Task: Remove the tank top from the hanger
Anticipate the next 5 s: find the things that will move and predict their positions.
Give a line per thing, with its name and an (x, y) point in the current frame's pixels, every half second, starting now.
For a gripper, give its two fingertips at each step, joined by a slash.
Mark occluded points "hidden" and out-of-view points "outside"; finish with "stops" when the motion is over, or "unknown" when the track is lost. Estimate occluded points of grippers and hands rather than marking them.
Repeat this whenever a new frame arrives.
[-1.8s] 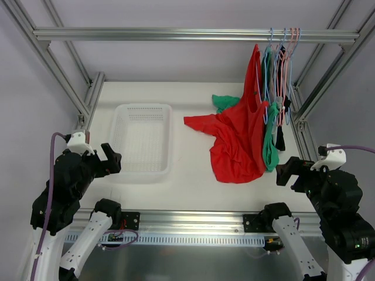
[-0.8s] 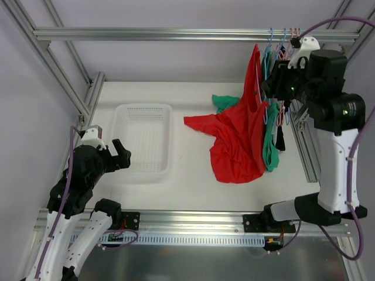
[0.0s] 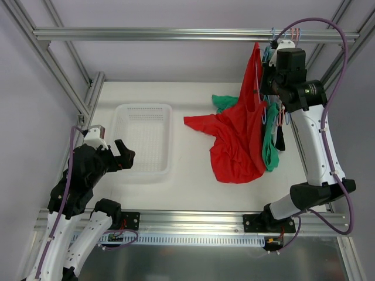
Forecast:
red tank top: (236, 133) (234, 130) (232, 137) (231, 146) (233, 151) (231, 154) (228, 156) (226, 160) (221, 162) stops
blue wire hanger: (263, 78) (258, 75) (248, 106) (254, 139) (258, 148) (254, 158) (257, 141) (268, 76) (263, 121) (246, 89) (234, 74)
robot's left gripper: (112, 154)/(134, 152) (113, 154)/(135, 153) (134, 138)/(151, 140) (204, 102)/(223, 120) (214, 98)/(226, 109) (212, 97)/(213, 97) (197, 108)/(197, 109) (216, 176)/(216, 176) (191, 165)/(205, 178) (177, 160)/(192, 174) (175, 163)/(190, 177)
robot's right gripper: (263, 84)/(263, 84) (255, 81)/(255, 81) (246, 115)/(246, 115) (258, 155)/(258, 155) (262, 169)/(262, 169) (262, 172)/(262, 172) (271, 190)/(271, 190) (260, 98)/(260, 98) (262, 142)/(262, 142) (246, 94)/(246, 94) (231, 82)/(231, 82)

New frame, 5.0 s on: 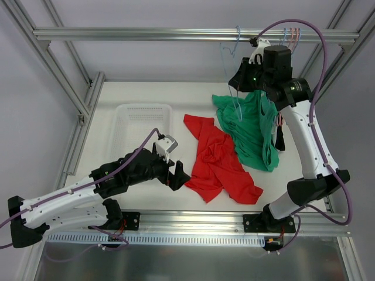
red tank top: (219, 162) (219, 162) (219, 163) (204, 162) (192, 136) (151, 111) (143, 121) (148, 123) (146, 133) (145, 140) (144, 141)
robot's left gripper: (175, 163)/(190, 177) (185, 161)/(202, 174) (210, 155)/(227, 166) (207, 163)/(208, 163) (187, 117)/(189, 117) (137, 80)/(139, 80) (138, 101)/(140, 101) (138, 94)/(139, 94) (130, 108)/(131, 108) (141, 131)/(144, 130) (128, 114)/(148, 109)
robot's right gripper: (230, 82)/(230, 82) (229, 98)/(250, 95) (269, 150)/(293, 141) (265, 175)/(285, 158) (263, 172)/(284, 158) (264, 170)/(285, 156) (262, 169)/(282, 155) (258, 166)/(278, 153) (258, 164)/(278, 152) (253, 101)/(278, 96) (261, 82)/(283, 80)

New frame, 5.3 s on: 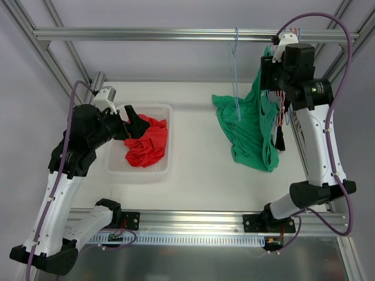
green tank top: (253, 122) (250, 120) (248, 119) (246, 120) (249, 130) (255, 151) (256, 162) (252, 164) (235, 160) (218, 159) (214, 167)
blue wire hanger: (274, 78) (265, 78) (259, 77) (260, 84) (267, 116) (281, 155) (285, 168) (279, 171) (267, 158) (273, 114) (285, 85)
robot's left gripper: (129, 123)/(149, 123) (134, 133)/(153, 134) (136, 137)/(154, 140) (141, 136)/(157, 142) (176, 118)/(189, 139) (233, 94)/(251, 116) (247, 99)/(256, 113) (246, 110)/(246, 111) (168, 87)/(169, 87) (190, 146)/(190, 147) (202, 176)/(202, 176)
robot's right gripper: (262, 80)/(275, 78) (263, 79)/(263, 79) (251, 76)/(251, 76) (255, 82)/(255, 82) (261, 118)/(261, 118) (283, 169)/(283, 169) (287, 186)/(287, 186) (283, 186)/(283, 186) (274, 197)/(274, 197) (272, 117)/(272, 117) (291, 120)/(291, 120)

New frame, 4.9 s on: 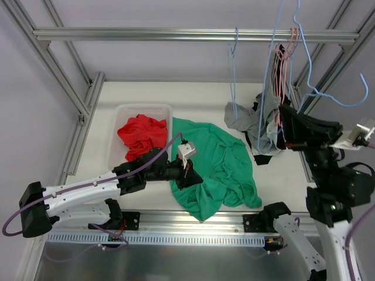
green tank top: (214, 167) (213, 167) (213, 167) (213, 167) (213, 167) (213, 167) (209, 167) (191, 154) (171, 112) (144, 120) (141, 136)
blue wire hanger: (233, 76) (227, 76) (231, 76) (232, 76) (228, 75) (233, 76) (226, 76) (229, 76) stops
blue wire hanger: (291, 73) (269, 117) (255, 83) (244, 75) (241, 75) (238, 76) (236, 76) (242, 76) (235, 76) (233, 76) (243, 76)
robot's left gripper: (203, 179)/(203, 179) (195, 158)/(208, 171) (179, 155)/(195, 170) (178, 161)/(193, 175) (184, 164)/(200, 177) (210, 168)/(227, 179) (220, 175)/(221, 175) (199, 135)/(200, 135) (157, 73)/(158, 73) (133, 80)/(134, 80) (142, 119)/(143, 119)
robot's right gripper: (282, 104)/(282, 104) (267, 124)/(267, 124) (251, 81)/(251, 81) (237, 79)/(237, 79) (227, 87)/(248, 85) (265, 131)/(289, 124) (260, 161)/(280, 146) (263, 166)/(285, 150) (265, 167)/(288, 152) (264, 167)/(286, 152) (261, 166)/(282, 152)

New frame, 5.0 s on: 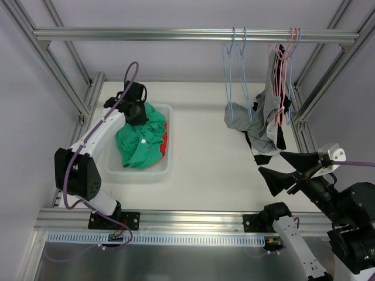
gray tank top: (261, 114) (261, 114) (261, 114) (261, 114) (261, 114) (261, 114) (262, 113) (260, 112) (258, 111) (255, 110) (253, 109)
blue wire hanger: (244, 76) (233, 76) (236, 76) (241, 76) (241, 76) (241, 76) (236, 76) (243, 76) stops
pink wire hanger: (279, 78) (279, 78) (279, 78) (279, 78) (280, 78) (280, 78) (281, 78) (279, 77) (275, 76) (270, 72) (265, 68)
robot's left gripper: (143, 123)/(143, 123) (145, 140)/(146, 140) (131, 127)/(151, 122) (123, 129)/(144, 130) (132, 153)/(151, 157) (135, 153)/(153, 158) (138, 153)/(155, 158) stops
robot's right gripper: (260, 166)/(281, 152) (256, 167)/(276, 154) (255, 142)/(276, 136) (265, 102)/(288, 100) (266, 83)/(281, 82) (269, 82)/(282, 81) (272, 82)/(284, 81) (274, 82)/(285, 82) (275, 83)/(276, 83) (266, 80)/(266, 80) (264, 71)/(264, 71)

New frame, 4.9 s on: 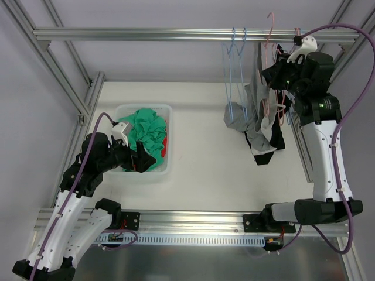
gray tank top: (253, 109) (252, 109) (252, 110) (260, 132) (246, 172) (240, 188) (241, 182) (241, 179) (239, 174) (236, 169) (240, 173)
pink wire hanger: (265, 68) (264, 72) (269, 85) (279, 124) (267, 168) (264, 166) (264, 158) (264, 155) (264, 153) (265, 149) (273, 136)
robot's left gripper: (139, 153)/(156, 159) (139, 153)/(156, 159) (139, 153)/(156, 159) (145, 140)/(160, 149) (208, 121)/(219, 148) (221, 119)/(234, 141) (211, 110)/(229, 131) (221, 116)/(233, 127) (226, 118)/(226, 119) (189, 106)/(190, 106) (188, 107)/(188, 107)
robot's right gripper: (264, 71)/(264, 71) (265, 77)/(266, 77) (271, 90)/(272, 90) (288, 138)/(289, 137) (286, 187)/(286, 186) (276, 170)/(277, 170) (274, 161)/(275, 160) (280, 159)/(281, 159) (280, 157)/(280, 157) (274, 160)/(274, 160) (288, 168)/(288, 167)

